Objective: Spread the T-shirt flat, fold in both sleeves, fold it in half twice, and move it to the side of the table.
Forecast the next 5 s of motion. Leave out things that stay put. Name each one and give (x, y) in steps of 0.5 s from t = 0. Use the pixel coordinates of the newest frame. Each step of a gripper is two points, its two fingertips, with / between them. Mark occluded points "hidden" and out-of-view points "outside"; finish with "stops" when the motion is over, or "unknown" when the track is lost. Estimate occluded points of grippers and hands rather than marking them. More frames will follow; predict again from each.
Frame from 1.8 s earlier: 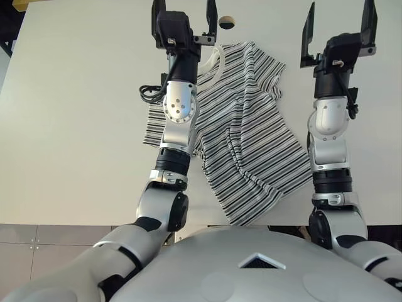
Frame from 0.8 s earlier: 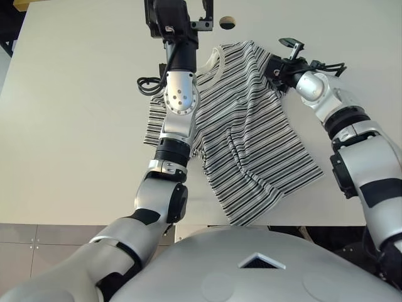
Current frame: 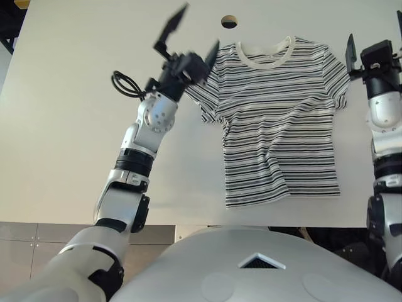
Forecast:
striped T-shirt: (274, 118) (269, 119) (259, 123) (250, 126) (243, 131) (244, 141) stops
left gripper: (188, 3)/(219, 40) (242, 108)/(234, 133) (190, 80)/(198, 108) (137, 53)/(162, 83) (96, 32)/(134, 64) (108, 40)/(137, 71) (150, 62)/(152, 91) (176, 68)/(169, 95) (174, 78)/(170, 90) (181, 78)/(180, 81) (189, 60)/(193, 67)
right gripper: (351, 33)/(400, 11) (349, 30)/(401, 19) (321, 83)/(358, 66) (293, 135)/(314, 112) (271, 180)/(278, 153) (278, 173)/(294, 143) (304, 95)/(358, 57) (297, 99)/(345, 66) (296, 100)/(344, 67) (298, 98)/(346, 66) (305, 96)/(349, 65)

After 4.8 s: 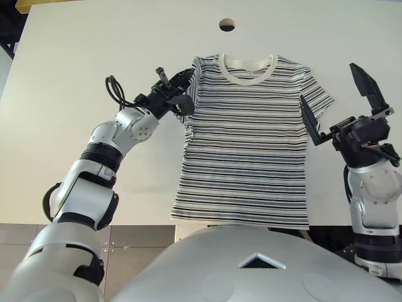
left gripper: (193, 69)/(193, 73) (183, 47)/(192, 58) (173, 25)/(191, 43) (165, 7)/(191, 32) (165, 9)/(191, 33) (165, 11)/(191, 35) (167, 16)/(192, 39) (169, 20)/(194, 43) (173, 27)/(196, 49) (160, 42)/(182, 64) (165, 141)/(167, 161)
right gripper: (301, 94)/(351, 64) (311, 97)/(347, 67) (321, 100)/(343, 70) (329, 102)/(339, 74) (328, 98)/(333, 84) (325, 93)/(326, 87) (318, 87)/(320, 81) (312, 81)/(313, 75) (279, 87)/(280, 82) (293, 85)/(304, 69) (309, 176)/(312, 161)

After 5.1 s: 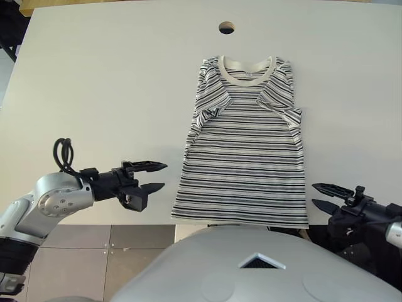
striped T-shirt: (243, 144) (243, 144) (243, 144) (243, 144) (243, 144) (242, 127) (241, 111) (239, 101) (238, 102) (235, 109) (230, 134)
left gripper: (167, 165)/(165, 184) (179, 182)/(174, 200) (179, 187)/(173, 205) (190, 200)/(183, 212) (189, 204)/(187, 207) (187, 154)/(186, 156) (184, 103)/(184, 106) (165, 64)/(171, 67) (120, 44)/(141, 46) (83, 31)/(117, 32) (80, 44)/(113, 45)
right gripper: (312, 199)/(312, 185) (301, 212)/(297, 196) (295, 217)/(288, 202) (290, 213)/(287, 209) (290, 210)/(288, 208) (291, 154)/(291, 151) (293, 97)/(294, 94) (293, 74)/(295, 69) (289, 102)/(292, 92) (275, 137)/(278, 126) (228, 178)/(227, 172)

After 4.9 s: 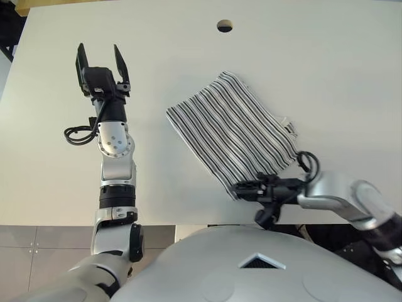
striped T-shirt: (232, 134) (224, 135) (229, 128) (246, 126) (245, 127) (245, 127) (244, 130) (242, 137) (242, 131) (240, 103) (238, 92)
left gripper: (82, 43)/(115, 44) (72, 47)/(106, 48) (87, 35)/(121, 38) (126, 25)/(156, 47) (161, 75)/(177, 94) (196, 126)/(197, 140) (215, 161)/(209, 170) (210, 171)/(209, 172) (212, 148)/(210, 152) (205, 95)/(205, 99) (193, 70)/(203, 83)
right gripper: (231, 191)/(230, 187) (214, 128)/(214, 110) (231, 98)/(232, 86) (277, 35)/(295, 16) (278, 85)/(287, 67) (280, 134)/(280, 118) (278, 166)/(274, 155) (273, 171)/(271, 169) (277, 154)/(275, 152) (280, 94)/(280, 91) (273, 71)/(278, 63)

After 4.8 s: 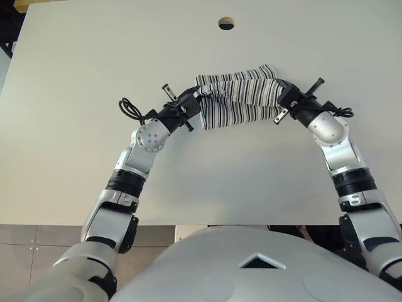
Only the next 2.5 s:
striped T-shirt: (239, 98) (237, 82) (245, 78) (267, 70) (401, 112) (401, 113)
left gripper: (200, 86)/(203, 95) (183, 47)/(202, 65) (156, 48)/(186, 64) (135, 47)/(174, 61) (114, 48)/(158, 55) (124, 23)/(178, 20)
right gripper: (277, 84)/(275, 79) (267, 52)/(283, 38) (262, 58)/(273, 48) (276, 60)/(284, 53) outside (298, 0)/(329, 0)

